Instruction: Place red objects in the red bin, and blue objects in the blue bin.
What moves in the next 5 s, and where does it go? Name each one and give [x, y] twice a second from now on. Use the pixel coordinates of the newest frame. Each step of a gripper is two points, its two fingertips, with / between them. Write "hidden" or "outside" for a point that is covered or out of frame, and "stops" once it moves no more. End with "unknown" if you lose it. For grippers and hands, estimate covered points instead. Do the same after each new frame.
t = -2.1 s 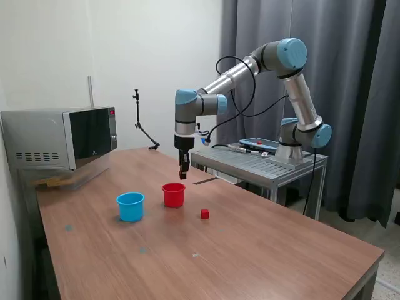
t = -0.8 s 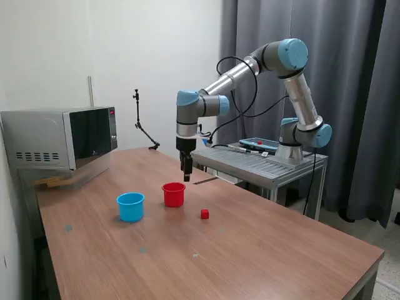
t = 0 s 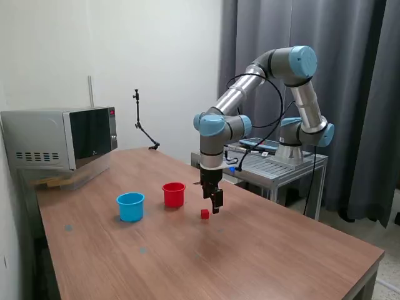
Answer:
gripper: [207, 199]/[215, 212] [207, 197]/[214, 211] [208, 197]/[213, 211] [213, 202]/[218, 216] [211, 202]/[216, 216] [205, 206]/[208, 219] [204, 207]/[208, 221] [205, 206]/[209, 220] stops

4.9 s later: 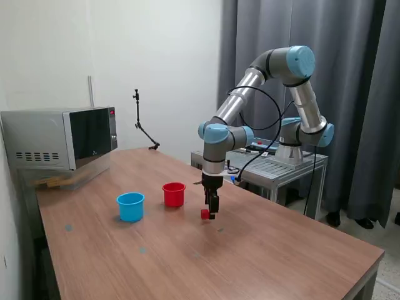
red cube: [205, 214] [205, 214] [205, 214] [205, 214] [205, 214] [205, 214] [205, 214] [205, 214] [206, 216] [197, 205] [189, 195]
gripper: [208, 205]/[211, 218] [208, 205]/[211, 219] [208, 207]/[211, 221] [207, 206]/[210, 220] [204, 206]/[207, 220] [205, 209]/[208, 221] [207, 209]/[210, 222] [206, 209]/[209, 222] [207, 218]/[207, 218] [205, 217]/[205, 217] [191, 198]/[191, 198]

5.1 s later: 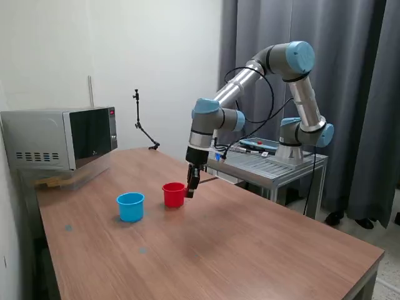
red cube: [188, 193] [184, 188] [181, 184] [177, 180] [177, 180] [176, 179] [177, 180] hidden hidden hidden hidden
gripper: [189, 195]/[189, 195] [180, 188]/[180, 188] [177, 184]/[177, 184] [179, 182]/[179, 182] [180, 181]/[180, 181] [178, 180]/[178, 180] [178, 181]/[178, 181] [178, 181]/[178, 181] [180, 174]/[178, 183] [180, 173]/[178, 182] [179, 156]/[178, 162]

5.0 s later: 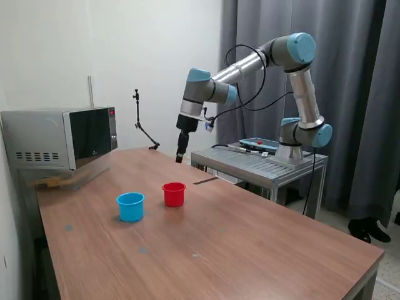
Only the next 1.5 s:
gripper: [179, 156]/[178, 162] [180, 131]/[182, 136] [187, 107]/[191, 109] [203, 94]/[211, 96]

